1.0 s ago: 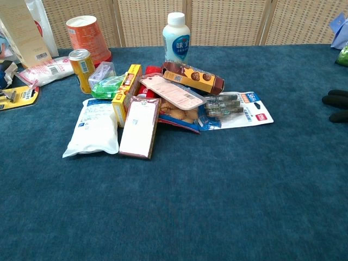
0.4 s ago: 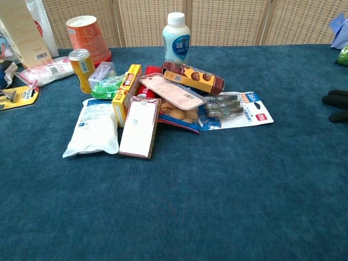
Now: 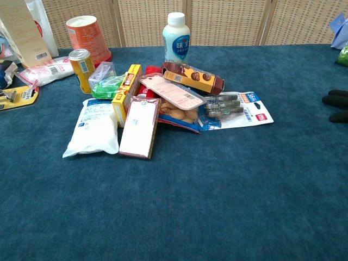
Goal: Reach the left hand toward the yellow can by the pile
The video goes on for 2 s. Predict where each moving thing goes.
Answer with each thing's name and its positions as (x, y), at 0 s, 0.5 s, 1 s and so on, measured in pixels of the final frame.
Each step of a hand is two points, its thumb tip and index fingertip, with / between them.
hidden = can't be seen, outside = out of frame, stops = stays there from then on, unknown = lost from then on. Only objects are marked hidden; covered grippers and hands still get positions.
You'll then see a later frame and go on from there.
yellow can: (84, 71) (84, 71) (84, 71) (85, 71) (80, 54)
left robot hand: outside (42, 76)/(45, 33) (70, 82)/(71, 40) (80, 82)/(78, 47) (79, 66)/(75, 32)

